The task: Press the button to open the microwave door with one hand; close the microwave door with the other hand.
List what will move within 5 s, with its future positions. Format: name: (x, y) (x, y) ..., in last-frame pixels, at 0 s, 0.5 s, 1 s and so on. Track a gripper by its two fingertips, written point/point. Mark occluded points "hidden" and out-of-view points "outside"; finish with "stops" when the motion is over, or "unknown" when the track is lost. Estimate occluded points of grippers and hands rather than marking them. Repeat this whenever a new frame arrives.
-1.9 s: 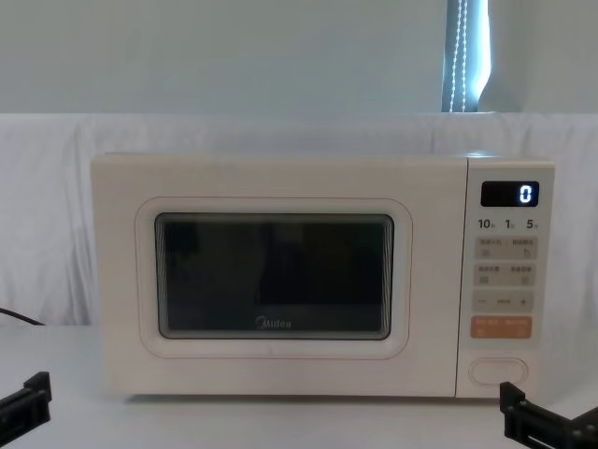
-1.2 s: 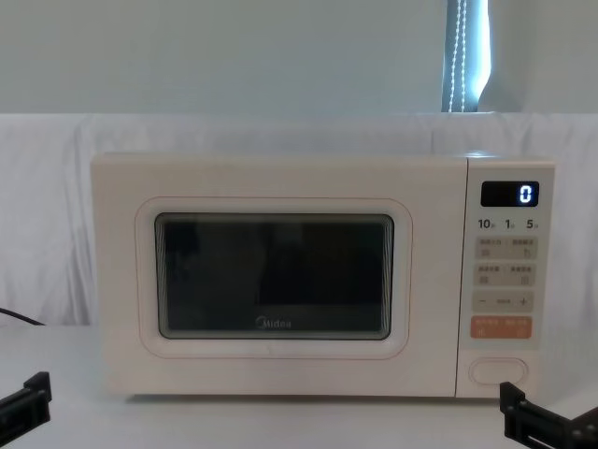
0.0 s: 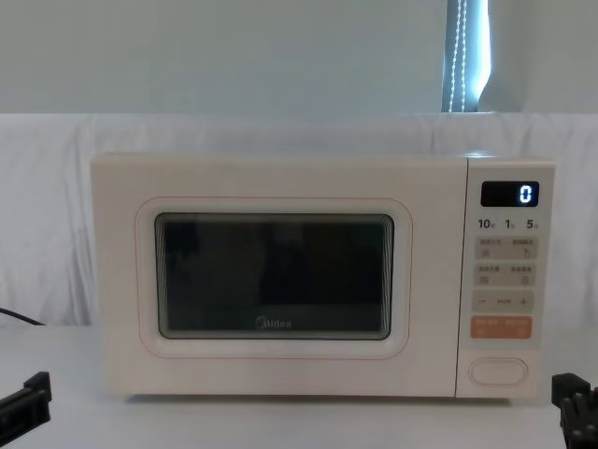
right gripper: (558, 387)/(568, 385) (552, 385)/(562, 384) (544, 390)/(554, 388) (525, 384)/(534, 383) (521, 384)/(530, 383) (517, 384)/(525, 384) (505, 375)/(514, 375) (505, 372)/(513, 372) (499, 373)/(508, 373) (494, 373)/(503, 373) (491, 371)/(499, 371)

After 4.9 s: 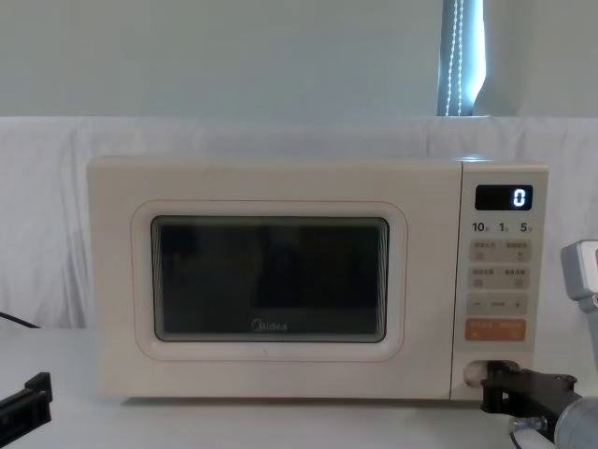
cream microwave door with window: (276, 279) (259, 302) (213, 315) (151, 314) (136, 312) stops
left gripper: (43, 384)/(0, 390) (43, 384)/(0, 390) (43, 384)/(0, 390) (43, 384)/(0, 390) (43, 384)/(0, 390) (43, 384)/(0, 390) (43, 384)/(0, 390) (42, 384)/(0, 390) (34, 383)/(0, 389) (11, 383)/(0, 386) outside
right gripper: (491, 371)/(500, 371) (489, 370)/(498, 370) (489, 369)/(498, 369) (494, 370)/(502, 370) (497, 373)/(506, 373) (501, 378)/(510, 377) (513, 381)/(522, 380) (520, 381)/(530, 380) stops

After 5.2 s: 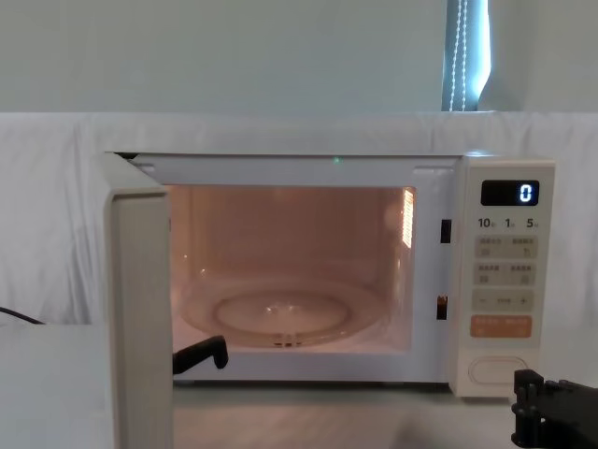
cream microwave door with window: (136, 312) (136, 312) (136, 312) (136, 312) (136, 312) (178, 313) (226, 315) (267, 311) (277, 304) (283, 297) (285, 290)
left gripper: outside (0, 381)/(0, 382) (36, 312)/(27, 312) (67, 259)/(58, 259) (80, 220)/(71, 220) (125, 213)/(116, 213) (170, 209)/(160, 209) (217, 203)/(208, 203) (246, 197)/(238, 197) (263, 191)/(254, 191) (272, 194)/(263, 194)

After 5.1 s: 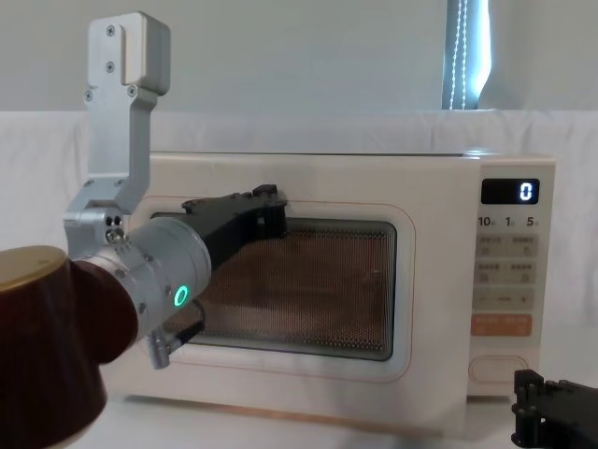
cream microwave door with window: (285, 289) (284, 283) (283, 281) (282, 279) (282, 278) (282, 278) stops
left gripper: (274, 195)/(265, 195) (279, 187)/(270, 187) (286, 183)/(277, 183) (293, 183)/(284, 183) (296, 183)/(287, 183) (298, 185)/(290, 185) (300, 188)/(291, 188) (294, 195)/(285, 195) (238, 229)/(229, 229) (149, 284)/(139, 284) (98, 333)/(89, 333)

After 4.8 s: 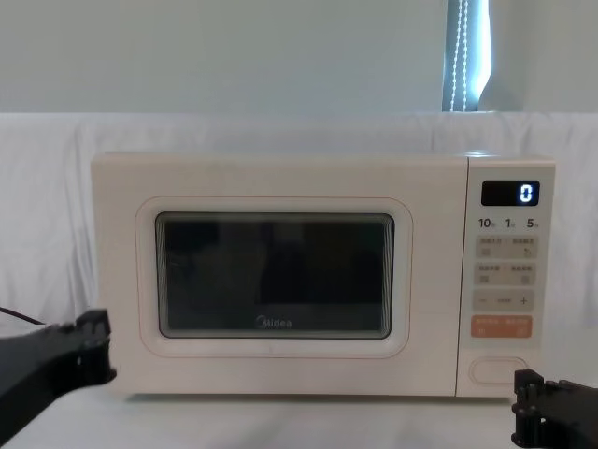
left gripper: (103, 321)/(93, 321) (93, 345)/(84, 345) (93, 345)/(83, 345) (93, 345)/(83, 345) (96, 345)/(81, 346) (113, 344)/(67, 346) (129, 342)/(53, 347) (139, 341)/(45, 347) stops
right gripper: (520, 382)/(529, 381) (519, 382)/(529, 380) (511, 382)/(534, 378) (491, 383)/(548, 375) (477, 386)/(562, 373) stops

